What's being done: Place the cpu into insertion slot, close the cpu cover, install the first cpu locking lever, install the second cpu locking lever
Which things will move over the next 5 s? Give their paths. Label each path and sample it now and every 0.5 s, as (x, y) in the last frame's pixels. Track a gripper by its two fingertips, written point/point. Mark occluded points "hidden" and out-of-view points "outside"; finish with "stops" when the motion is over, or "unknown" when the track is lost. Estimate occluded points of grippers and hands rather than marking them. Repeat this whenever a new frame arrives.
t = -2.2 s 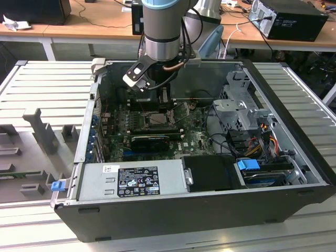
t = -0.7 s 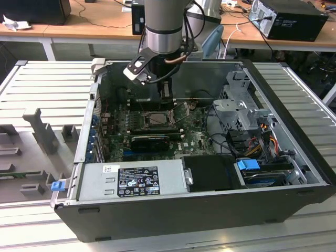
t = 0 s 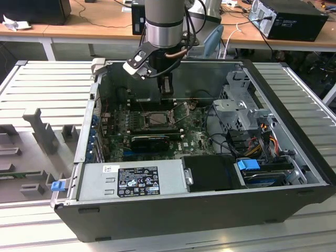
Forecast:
gripper: (164, 106)/(164, 105) (165, 104)/(165, 104) (168, 104)/(168, 104) (170, 104)/(169, 104) (172, 104)/(172, 104) (178, 104)/(177, 104) (182, 104)/(182, 103) (185, 104)/(185, 103) (190, 104)/(190, 104) (194, 106)/(193, 106) (195, 109)/(195, 109)

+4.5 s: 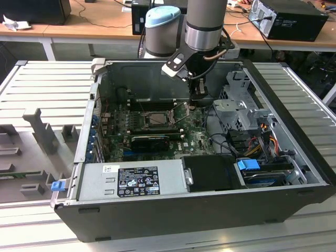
gripper: (194, 106)/(193, 106) (195, 109)/(195, 109) (193, 110)/(193, 110) (192, 110)/(192, 110) (190, 110)/(190, 110) stops

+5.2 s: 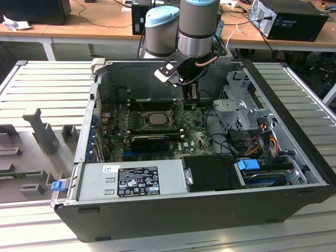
gripper: (187, 110)/(187, 110) (187, 110)/(187, 110) (186, 110)/(186, 110) (185, 110)/(185, 110) (185, 110)/(185, 110) (184, 110)/(184, 110) (184, 110)/(184, 110) (183, 110)/(183, 110) (181, 110)/(181, 110) (180, 110)/(180, 110) (179, 110)/(178, 110)

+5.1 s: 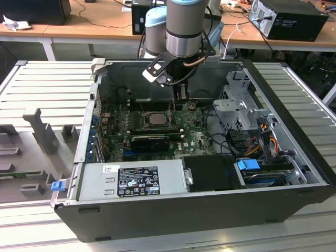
metal cpu socket cover: (171, 111) (163, 116) (158, 119) stops
gripper: (178, 110)/(178, 110) (172, 111)/(172, 111) (167, 111)/(167, 111) (163, 113)/(163, 113) (161, 116)/(161, 116) (159, 116)/(159, 116) stops

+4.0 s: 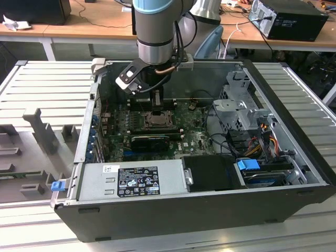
gripper: (157, 116)/(157, 115) (157, 115)/(157, 115) (157, 115)/(157, 115) (157, 114)/(157, 114) (157, 114)/(157, 113) (157, 110)/(157, 110) (157, 107)/(157, 107) (157, 103)/(157, 103) (158, 100)/(157, 100) (158, 97)/(158, 97) (158, 97)/(158, 97)

